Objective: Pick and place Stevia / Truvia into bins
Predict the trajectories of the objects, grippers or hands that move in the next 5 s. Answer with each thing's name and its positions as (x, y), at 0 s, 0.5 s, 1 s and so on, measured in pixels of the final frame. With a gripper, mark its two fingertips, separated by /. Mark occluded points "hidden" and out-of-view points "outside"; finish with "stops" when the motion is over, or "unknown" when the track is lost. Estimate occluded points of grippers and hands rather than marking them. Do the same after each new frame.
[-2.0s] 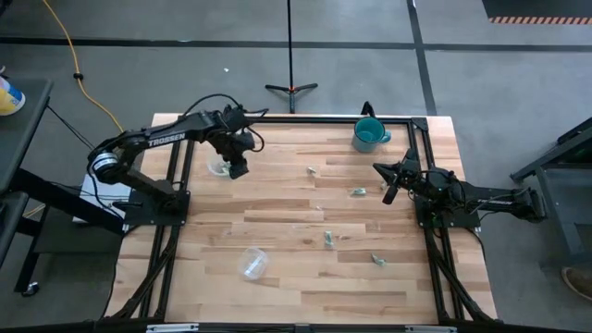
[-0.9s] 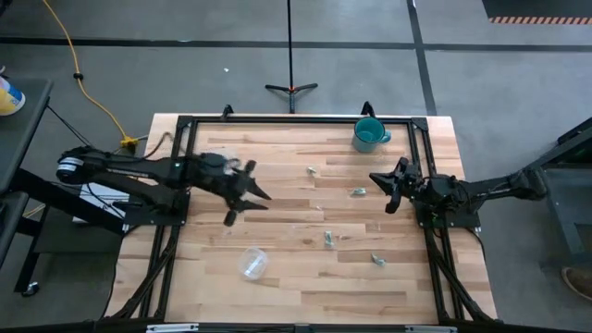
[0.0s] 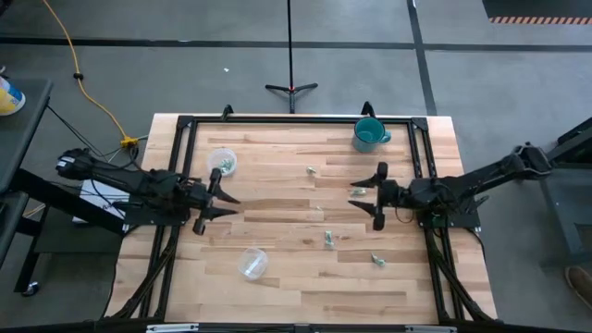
green sweetener packet: (312, 170) (312, 170) (312, 170) hidden (312, 170) (312, 170) (312, 170) (312, 170) hidden (266, 219) (250, 255)
robot's right gripper: (348, 201)/(349, 186) (327, 193)/(330, 179) (308, 178)/(312, 166) (309, 177)/(313, 166) (308, 173)/(313, 162) (308, 177)/(312, 167) (307, 177)/(311, 168) (308, 174)/(310, 170) (299, 177)/(299, 176) (265, 227)/(265, 227) (250, 261)/(250, 261)

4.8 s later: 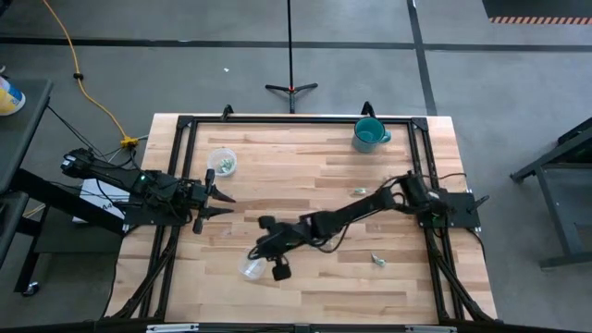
green sweetener packet: (250, 255) hidden (254, 266) stops
green sweetener packet: (359, 191) (359, 191) (359, 191) (359, 191) (359, 191) hidden hidden hidden hidden hidden (263, 248)
robot's left gripper: (235, 201)/(233, 211) (235, 201)/(233, 212) (235, 201)/(233, 212) (228, 196)/(226, 206) (220, 192)/(217, 202) stops
robot's right gripper: (252, 257)/(252, 257) (250, 265)/(249, 260) (260, 238)/(260, 226) (284, 216)/(286, 208) (297, 212)/(299, 204) (335, 197)/(339, 187) (354, 198)/(358, 186) (358, 197)/(360, 188) (349, 197)/(349, 196) (299, 223)/(299, 223) (260, 253)/(260, 253)

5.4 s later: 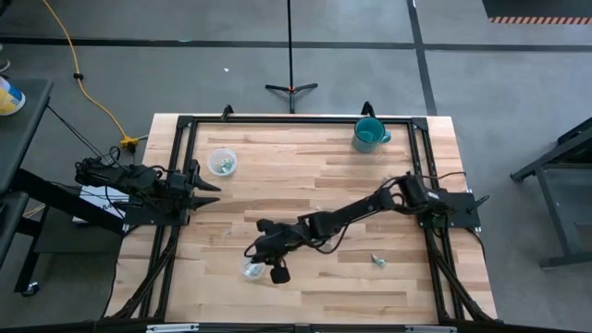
robot's right gripper: (252, 262)/(251, 261) (255, 266)/(252, 253) (277, 254)/(275, 242) (308, 238)/(308, 228) (324, 237)/(325, 227) (330, 247)/(331, 237) (335, 238)/(339, 231) (318, 235)/(322, 231) (321, 239)/(328, 233) (320, 241)/(329, 234) (307, 238)/(308, 237)

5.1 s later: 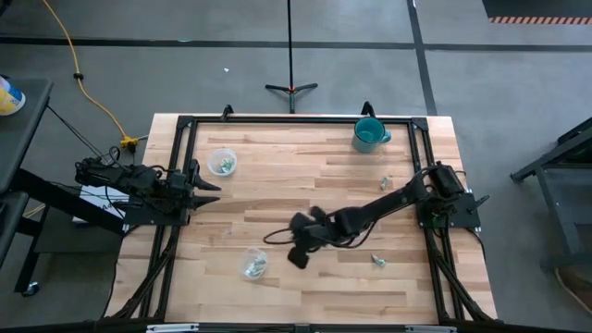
green sweetener packet: hidden (259, 249) (255, 257) (253, 264) stops
green sweetener packet: (378, 261) (378, 261) (378, 261) (378, 261) (378, 261) hidden hidden hidden (268, 253) (259, 259) (253, 264)
robot's right gripper: (293, 239)/(293, 238) (260, 249)/(260, 248) (250, 267)/(250, 266) (267, 260)/(268, 248) (345, 247)/(349, 235) (369, 266)/(374, 256) (374, 264)/(379, 254) (354, 263)/(354, 262) (285, 248)/(285, 247) (255, 262)/(255, 261) (262, 252)/(262, 241)

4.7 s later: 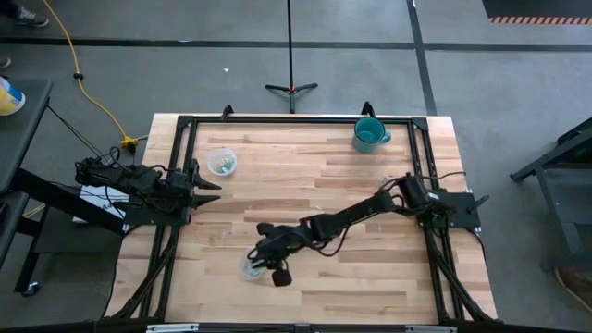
green sweetener packet: (384, 184) hidden hidden hidden hidden hidden (315, 201) (275, 235) (253, 258) stops
robot's right gripper: (253, 267)/(252, 264) (283, 229)/(287, 217) (347, 194)/(355, 187) (375, 185)/(383, 183) (381, 178)/(389, 177) (382, 181)/(388, 180) (328, 189)/(329, 188) (269, 236)/(269, 236) (251, 260)/(251, 260) (254, 259)/(253, 246) (259, 255)/(259, 241)

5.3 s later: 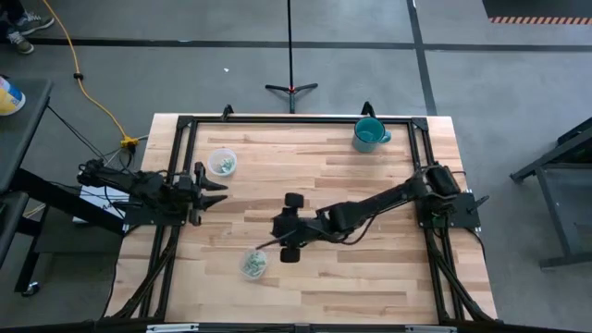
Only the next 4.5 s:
robot's right gripper: (270, 232)/(271, 220) (287, 210)/(289, 200) (312, 208)/(314, 199) (331, 208)/(332, 200) (337, 187)/(338, 180) (349, 187)/(351, 179) (364, 177)/(365, 171) (368, 177)/(369, 175) stops

